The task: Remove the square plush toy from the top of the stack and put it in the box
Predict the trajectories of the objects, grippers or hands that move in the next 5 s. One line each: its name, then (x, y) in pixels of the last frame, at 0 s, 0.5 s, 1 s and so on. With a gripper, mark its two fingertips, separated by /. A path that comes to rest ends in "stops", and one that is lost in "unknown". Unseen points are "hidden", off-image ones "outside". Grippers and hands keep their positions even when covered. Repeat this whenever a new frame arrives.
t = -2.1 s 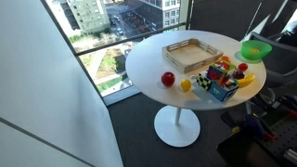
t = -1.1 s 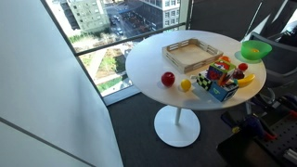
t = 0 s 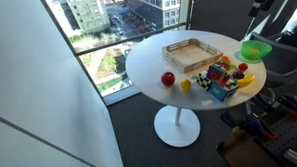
gripper: (265, 11)/(253, 17) (262, 22)/(249, 27) (261, 22)/(249, 27) (257, 29)/(245, 34) (244, 42)/(232, 48) (237, 51)/(223, 57) (235, 57)/(221, 64) (234, 61)/(220, 68) (232, 63)/(219, 70) (230, 66)/(219, 71) (226, 64)/(224, 65)

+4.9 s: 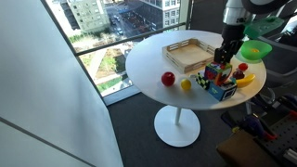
multicolored plush cube: (218, 73) (220, 62) (220, 50) (217, 43) (210, 43) (195, 48) (184, 51) stops
gripper: (226, 65)/(223, 67) (230, 55)/(229, 55) (231, 42)/(230, 42) (228, 35)/(227, 35) (222, 35)/(221, 35) (220, 35)/(218, 35) (224, 33)/(211, 34) (227, 34)/(210, 36) (236, 31)/(219, 33) (247, 24)/(229, 27) (259, 13)/(240, 17)

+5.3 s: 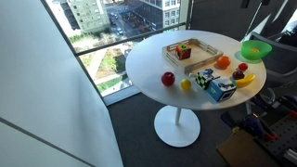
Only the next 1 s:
gripper: (266, 5)/(245, 9) outside/(251, 1) outside

